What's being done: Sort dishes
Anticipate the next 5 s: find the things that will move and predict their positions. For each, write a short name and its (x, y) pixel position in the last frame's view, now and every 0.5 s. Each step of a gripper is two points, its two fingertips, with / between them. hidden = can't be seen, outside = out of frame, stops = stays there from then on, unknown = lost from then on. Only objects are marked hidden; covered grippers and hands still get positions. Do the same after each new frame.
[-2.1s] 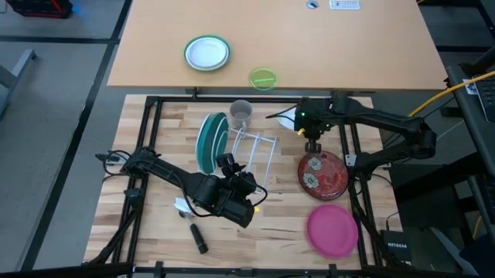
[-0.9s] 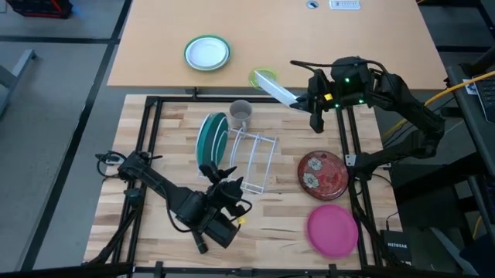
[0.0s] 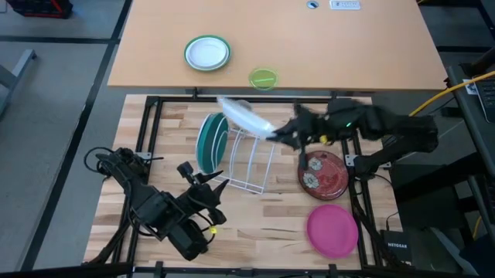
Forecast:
white plate: (247, 118) (234, 145) (243, 134) (237, 136) (231, 137) (233, 134) (234, 132) (237, 134) (240, 141) (238, 144) (237, 148)
white wire dish rack: (239, 158) (239, 158) (239, 158) (238, 158) (237, 158) (237, 156) (237, 154) (246, 150) (253, 151) stops
dark green plate: (212, 144) (212, 144) (212, 144) (212, 144) (211, 144) (212, 143) (212, 143) (219, 144) (227, 148) stops
robot's left gripper: (223, 171)/(228, 178) (223, 175)/(227, 181) (223, 177)/(226, 183) (221, 180)/(225, 186) (219, 186)/(222, 193) stops
robot's right gripper: (266, 137)/(266, 136) (252, 159)/(252, 159) (256, 151)/(256, 151) (243, 154)/(243, 154) (243, 144)/(243, 144) (244, 137)/(244, 137) (241, 135)/(241, 135) (239, 137)/(239, 137) (239, 144)/(239, 144) (238, 149)/(239, 148) (237, 155)/(239, 154)

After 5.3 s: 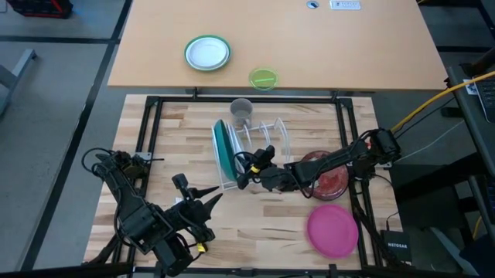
robot's left gripper: (219, 187)/(222, 192) (219, 187)/(222, 192) (219, 189)/(222, 195) (219, 191)/(222, 197) (219, 191)/(222, 197) (222, 189)/(225, 195) (230, 188)/(233, 193) stops
robot's right gripper: (237, 156)/(239, 154) (230, 163)/(235, 157) (230, 164)/(235, 157) (238, 165)/(241, 157) (271, 187)/(269, 177) (300, 186)/(300, 178) (304, 199)/(307, 192) (305, 198)/(308, 191) stops

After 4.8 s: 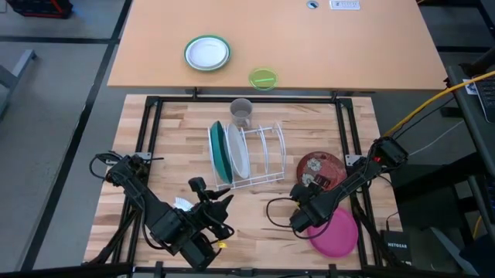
red floral plate: (321, 175) (321, 175) (321, 175) (321, 172) (317, 173) (314, 175) (312, 177) (312, 180) (305, 187) (285, 187) (273, 169)
robot's left gripper: (231, 189)/(233, 194) (231, 189)/(234, 194) (232, 189)/(234, 194) (232, 189)/(234, 194) (230, 192)/(232, 197) (224, 203)/(226, 208) (217, 215)/(219, 220) (214, 220)/(216, 225) stops
robot's right gripper: (304, 196)/(309, 190) (304, 195)/(308, 189) (306, 194)/(310, 188) (311, 187)/(312, 186) (310, 188)/(310, 188) (303, 190)/(303, 190) (303, 195)/(303, 195) (309, 193)/(309, 192) (313, 200)/(313, 199) (290, 197)/(290, 196) (273, 173)/(273, 172)

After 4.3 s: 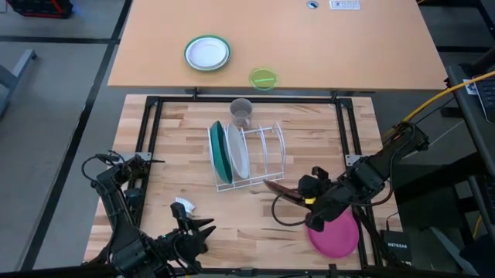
red floral plate: (290, 195) (278, 176) (266, 158) (256, 143) (256, 145) (256, 145) (257, 145) (258, 144) (257, 147) stops
robot's right gripper: (297, 202)/(297, 202) (280, 183)/(280, 182) (266, 159)/(267, 159) (261, 151)/(262, 151) (261, 152)/(261, 151) (261, 150)/(262, 149) (261, 151)/(262, 150) (257, 152)/(258, 151) (257, 157)/(258, 155) (270, 193)/(270, 190) (304, 240)/(303, 237)

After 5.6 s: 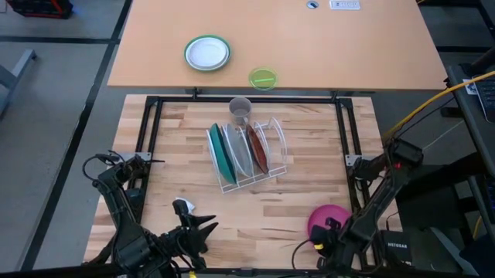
pink plate: (333, 231) (332, 230) (328, 227) (328, 220) (328, 213) (329, 209) (329, 209) (329, 207) (329, 205) (322, 200) (312, 192)
robot's right gripper: (317, 251)/(317, 248) (315, 251)/(316, 249) (316, 245)/(317, 243) (319, 238)/(320, 236) (319, 240)/(319, 237) (324, 235)/(325, 232) (323, 234)/(324, 232) (324, 231)/(325, 228) (325, 229)/(326, 226) (323, 224)/(323, 224) (314, 223)/(314, 223)

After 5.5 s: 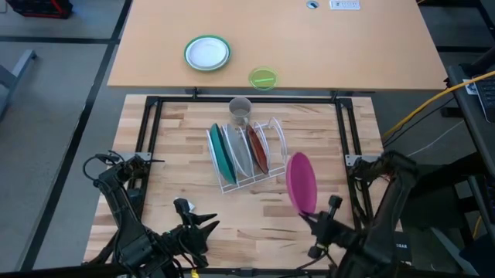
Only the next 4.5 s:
pink plate: (302, 184) (291, 153) (266, 142) (249, 133) (262, 116) (285, 108) (276, 120) (272, 134) (272, 141) (272, 146)
robot's left gripper: (218, 214)/(219, 220) (218, 214)/(220, 220) (229, 189)/(232, 193) (245, 230)/(245, 235) (260, 219)/(260, 224) (231, 179)/(231, 184) (200, 163)/(201, 167) (196, 161)/(197, 165) stops
robot's right gripper: (299, 212)/(299, 212) (292, 167)/(292, 167) (264, 175)/(264, 175) (247, 162)/(247, 162) (268, 139)/(268, 139) (289, 132)/(289, 132) (283, 144)/(283, 144) (276, 158)/(276, 158) (279, 160)/(279, 159) (278, 164)/(279, 162)

